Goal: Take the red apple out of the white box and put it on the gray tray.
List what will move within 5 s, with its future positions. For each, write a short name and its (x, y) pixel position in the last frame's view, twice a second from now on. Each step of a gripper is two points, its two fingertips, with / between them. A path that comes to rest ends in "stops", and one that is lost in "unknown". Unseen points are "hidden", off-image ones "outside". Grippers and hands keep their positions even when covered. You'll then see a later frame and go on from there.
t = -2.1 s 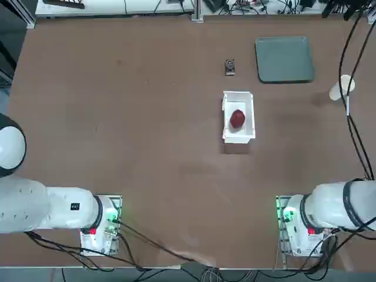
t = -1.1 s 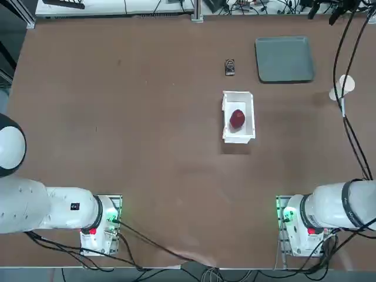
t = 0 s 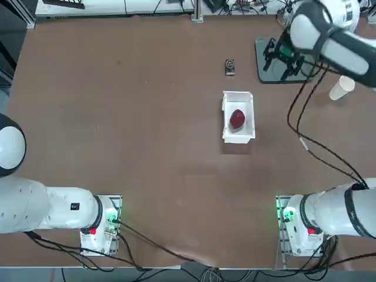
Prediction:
right gripper: (265, 70)/(283, 80) (259, 88)/(276, 99) (254, 96)/(270, 107) (252, 100)/(268, 111) (251, 103)/(267, 114) (251, 105)/(267, 115) (251, 107)/(266, 117) (250, 109)/(265, 119) (248, 109)/(262, 120) (244, 104)/(256, 118) (235, 103)/(247, 116)

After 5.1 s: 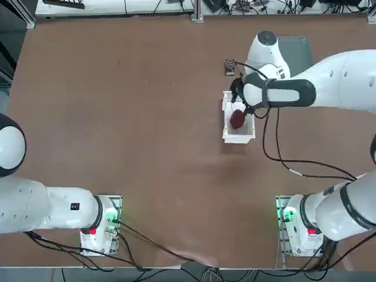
red apple: (237, 119) (237, 119) (237, 119) (238, 120) (238, 121) (238, 119) (242, 106) (252, 83) (274, 64) (295, 61) (296, 62)
right gripper: (233, 102)/(244, 116) (231, 108)/(244, 119) (231, 111)/(244, 123) (231, 115)/(242, 126) (232, 117)/(241, 128) (233, 116)/(241, 127) (238, 102)/(245, 113) (246, 78)/(255, 90) (268, 59)/(278, 71) (288, 58)/(300, 67) (288, 63)/(303, 66)

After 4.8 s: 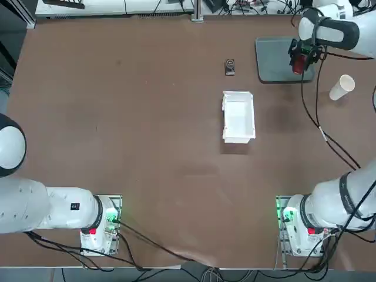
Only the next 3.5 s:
red apple: (299, 64) (293, 60) (289, 63) stops
right gripper: (291, 64)/(305, 69) (286, 62)/(300, 62) (282, 65)/(296, 64) (287, 53)/(303, 52) outside outside (314, 12)/(335, 14) (315, 23)/(337, 23)

